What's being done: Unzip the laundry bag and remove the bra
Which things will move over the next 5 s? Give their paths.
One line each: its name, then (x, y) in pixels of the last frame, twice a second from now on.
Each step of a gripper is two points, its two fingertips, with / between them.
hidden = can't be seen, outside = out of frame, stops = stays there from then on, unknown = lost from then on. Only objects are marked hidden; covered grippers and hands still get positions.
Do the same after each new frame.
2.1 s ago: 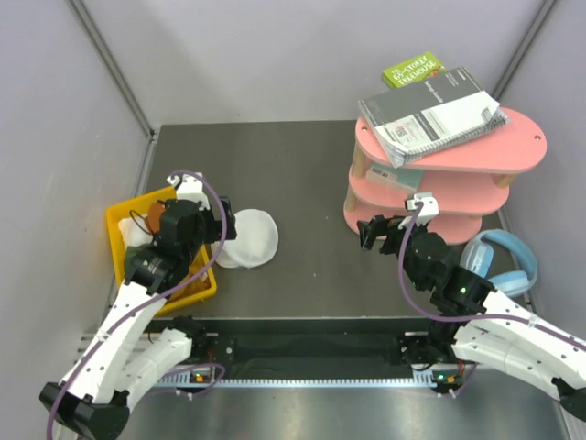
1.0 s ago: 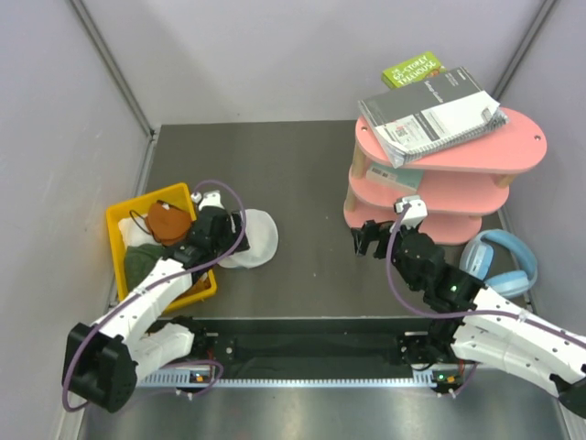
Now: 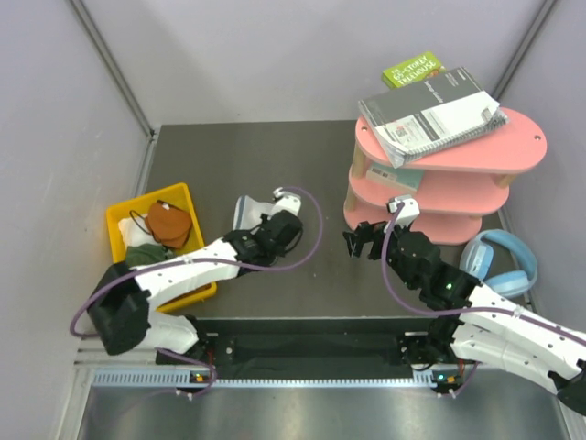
white mesh laundry bag: (261, 223) (278, 234) (282, 238) (288, 242) (290, 257) (292, 258) (289, 258) (290, 252) (293, 246) (293, 244) (295, 241)
robot's left gripper: (273, 237)/(273, 237) (295, 256)/(312, 267) (300, 253)/(326, 273) (262, 239)/(292, 245) (309, 262)/(333, 273) (268, 241)/(296, 246) (246, 260)/(275, 259) (247, 266)/(274, 264) (254, 263)/(279, 260) (263, 257)/(275, 254) (273, 247)/(273, 247)
robot's right gripper: (345, 231)/(376, 223) (347, 231)/(378, 224) (347, 230)/(378, 224) (335, 239)/(364, 231) (331, 240)/(360, 232) (326, 242)/(355, 234) (307, 258)/(330, 250) (311, 253)/(311, 253) (312, 249)/(312, 249) (312, 249)/(312, 249) (315, 247)/(319, 247)

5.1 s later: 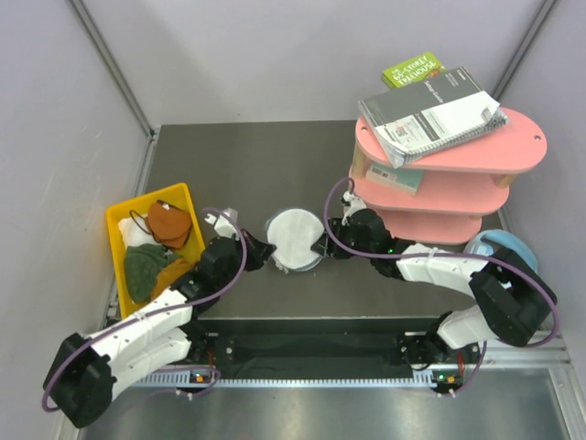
white mesh laundry bag: (295, 240) (278, 232) (280, 231) (291, 236) (306, 238) (308, 238) (308, 238) (307, 238) (301, 237) (299, 235) (294, 238)
robot's left gripper: (273, 245)/(273, 245) (263, 238)/(263, 238) (267, 236)/(267, 236) (278, 243)/(278, 243) (292, 240)/(292, 240) (291, 240)/(291, 240) (292, 240)/(292, 240) (293, 241)/(293, 241) (289, 239)/(289, 239) (280, 238)/(280, 238) (263, 240)/(282, 230)
robot's right gripper: (312, 247)/(323, 246) (306, 248)/(327, 242) (285, 272)/(302, 263) (291, 271)/(306, 264) (304, 270)/(317, 264) (298, 272)/(308, 267) (302, 263)/(308, 261) (303, 258)/(307, 257) (307, 255)/(307, 255) (324, 251)/(324, 251) (313, 256)/(313, 256)

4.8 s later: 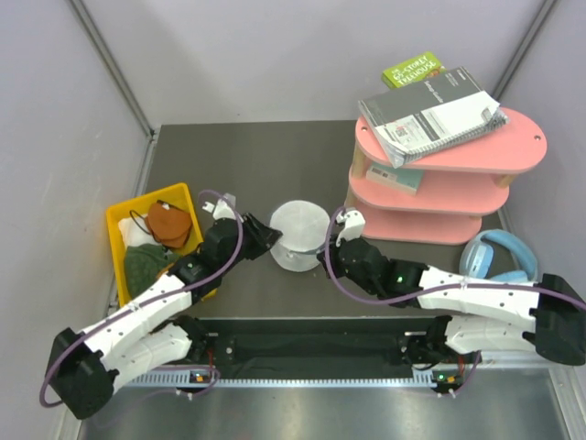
white mesh laundry bag: (299, 236) (283, 242) (281, 244) (287, 243) (287, 242) (293, 239) (294, 240) (292, 242) (293, 246) (293, 245) (285, 245)
robot's left gripper: (273, 237)/(280, 233) (257, 260)/(275, 249) (264, 268)/(274, 260) (269, 260)/(269, 260) (265, 253)/(265, 253) (265, 239)/(265, 239) (239, 234)/(262, 225) (251, 263)/(265, 255) (264, 255)/(264, 255) (263, 253)/(263, 253) (261, 248)/(261, 248)
robot's right gripper: (318, 254)/(318, 254) (298, 268)/(298, 268) (283, 271)/(283, 271) (283, 272)/(283, 272) (298, 260)/(298, 260) (307, 257)/(307, 257) (279, 269)/(279, 269) (272, 269)/(272, 269) (272, 271)/(272, 271) (276, 270)/(276, 270) (304, 257)/(304, 257)

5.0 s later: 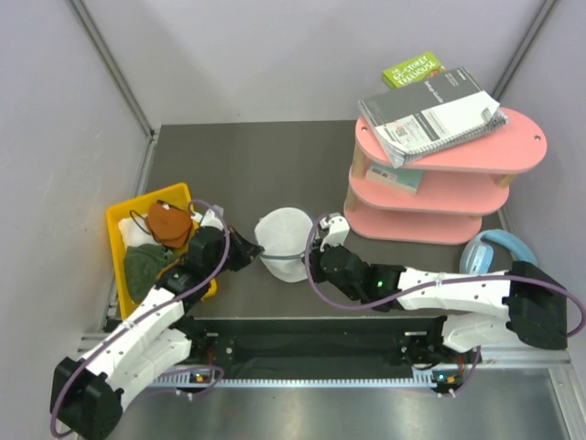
white mesh laundry bag: (285, 245) (294, 244) (295, 244) (294, 244) (293, 244) (290, 245) (291, 245) (300, 248) (295, 248) (293, 248) (287, 248)
robot's left gripper: (261, 248)/(261, 248) (253, 230)/(272, 221) (240, 246)/(259, 236) (258, 258)/(266, 251) (264, 254)/(264, 254) (262, 248)/(262, 248) (264, 237)/(264, 237) (241, 236)/(260, 227) (261, 256)/(269, 250) (267, 249)/(267, 249) (263, 245)/(263, 245)
robot's right gripper: (304, 257)/(304, 257) (290, 267)/(290, 267) (273, 270)/(273, 270) (272, 270)/(272, 270) (272, 270)/(272, 270) (285, 267)/(285, 267) (297, 263)/(297, 263) (272, 270)/(272, 270) (266, 270)/(266, 270) (266, 270)/(266, 270) (277, 271)/(277, 271)

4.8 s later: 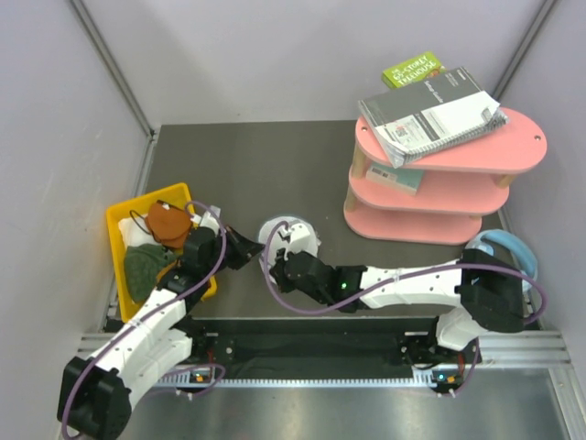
robot's left gripper: (264, 246)/(264, 246) (262, 244)/(262, 243) (252, 243)/(265, 235) (252, 255)/(264, 246) (259, 251)/(259, 251) (257, 250)/(257, 250) (255, 248)/(255, 248) (259, 250)/(259, 250) (270, 263)/(270, 263) (248, 261)/(265, 256) (222, 248)/(244, 240)
robot's right gripper: (271, 270)/(271, 270) (291, 269)/(291, 269) (299, 267)/(299, 267) (282, 270)/(282, 270) (273, 271)/(273, 271) (284, 276)/(284, 276) (309, 262)/(309, 262) (314, 252)/(314, 252) (322, 247)/(335, 244) (288, 233)/(303, 227) (259, 241)/(270, 236)

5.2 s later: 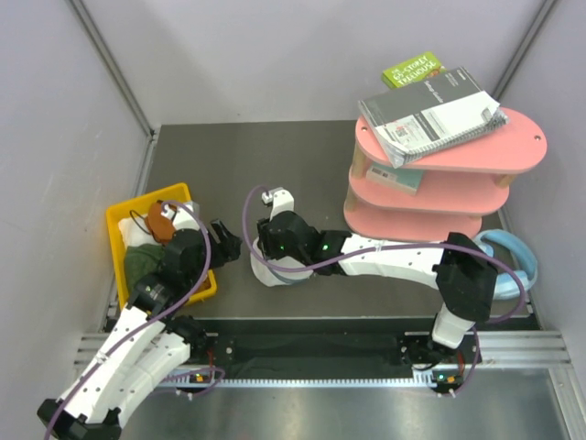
robot's left gripper: (217, 246)/(240, 239) (217, 246)/(239, 240) (222, 244)/(244, 239) (240, 249)/(258, 244) (250, 246)/(263, 243) (260, 247)/(263, 247) (263, 248)/(263, 248) (262, 247)/(262, 247) (262, 247)/(262, 247) (259, 247)/(259, 247) (245, 252)/(245, 252)
robot's right gripper: (259, 244)/(269, 240) (261, 244)/(267, 242) (268, 249)/(268, 249) (269, 247)/(269, 247) (271, 248)/(271, 248) (271, 248)/(271, 248) (266, 251)/(271, 249) (262, 260)/(272, 256) (269, 258)/(270, 257) (272, 252)/(272, 252) (290, 253)/(290, 253)

